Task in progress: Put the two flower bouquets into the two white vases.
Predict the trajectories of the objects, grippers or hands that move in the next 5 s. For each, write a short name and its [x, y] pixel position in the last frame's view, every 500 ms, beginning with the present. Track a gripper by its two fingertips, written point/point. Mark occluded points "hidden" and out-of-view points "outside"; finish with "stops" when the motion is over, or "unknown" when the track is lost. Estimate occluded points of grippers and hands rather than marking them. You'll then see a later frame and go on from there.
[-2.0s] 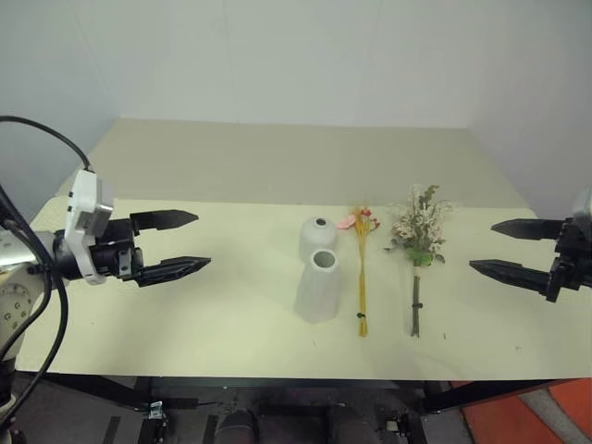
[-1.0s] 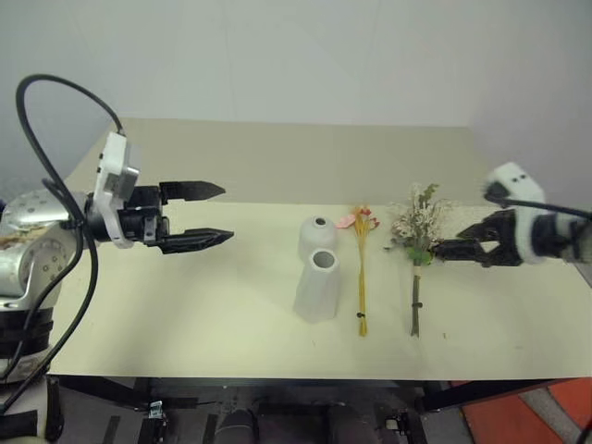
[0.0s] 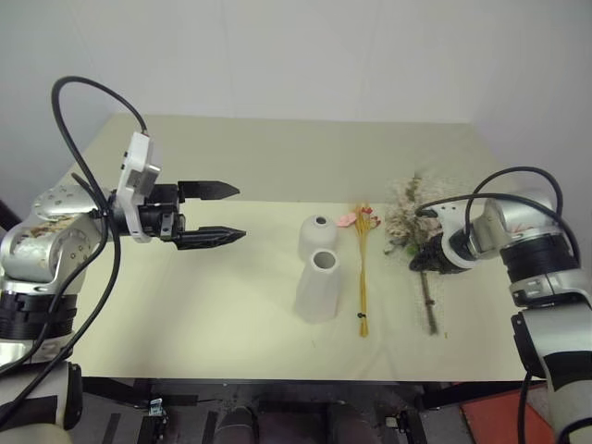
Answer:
white and pink flower bouquet with green leaves: [416, 239] [405, 164] [395, 90] [381, 71] [360, 83] [341, 117] [322, 161] [309, 191] [307, 191] stops
yellow wheat bouquet with pink and red flowers: [362, 254] [362, 254] [362, 254] [362, 254] [362, 254] [362, 254] [362, 254] [361, 254] [358, 254] [354, 252] [380, 227]
left gripper: [240, 191]/[246, 232] [238, 195]/[245, 235] [236, 198]/[243, 238] [236, 201]/[242, 240] [237, 201]/[242, 241] [236, 201]/[242, 241] [236, 201]/[242, 241] [235, 202]/[241, 241] [234, 202]/[240, 241] [232, 202]/[239, 241] [215, 199]/[224, 238]
right gripper: [413, 263]/[409, 268] [390, 205]/[385, 210] [367, 147]/[362, 151] [343, 149]/[338, 153] [324, 162]/[319, 166] [315, 192]/[309, 196] [327, 220]/[316, 235] [350, 236]/[334, 264] [352, 249]/[342, 265] [352, 257]/[348, 262] [372, 226]/[369, 230]

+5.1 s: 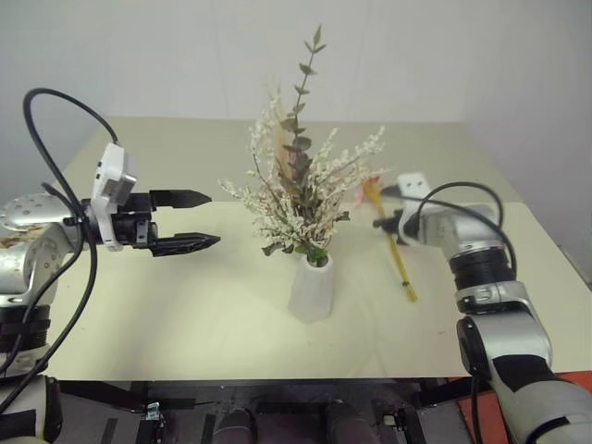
yellow wheat bouquet with pink and red flowers: [385, 222] [376, 100] [357, 77] [340, 79] [324, 81] [327, 89] [326, 91] [325, 91] [324, 94] [323, 96] [323, 88]
right gripper: [376, 220]/[373, 224] [370, 123]/[366, 127] [351, 103]/[346, 105] [336, 106]/[331, 108] [320, 108]/[315, 110] [321, 115]/[316, 117] [320, 117]/[315, 118] [320, 117]/[316, 119] [320, 120]/[315, 122] [319, 121]/[314, 123] [319, 114]/[314, 116]

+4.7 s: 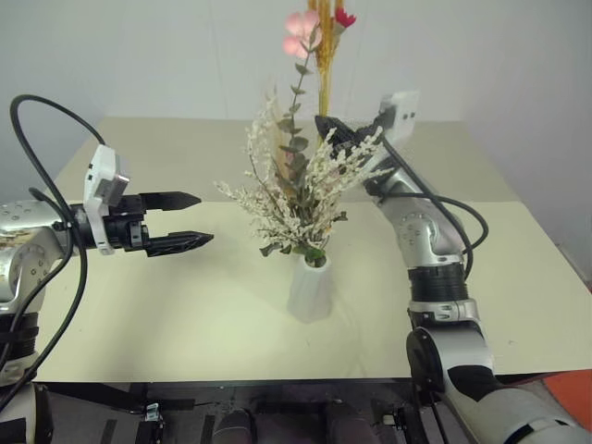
yellow wheat bouquet with pink and red flowers: [323, 90] [323, 87] [323, 78] [323, 83] [321, 91] [315, 104] [313, 114] [312, 125] [303, 159] stops
right gripper: [319, 115]/[314, 117] [319, 113]/[314, 115] [318, 105]/[314, 107] [318, 109]/[314, 111] [317, 117]/[313, 118] [314, 127]/[309, 129] [313, 136]/[308, 139] [313, 146]/[308, 149] [335, 148]/[309, 170] [401, 188]/[375, 210] [440, 224]/[427, 255]

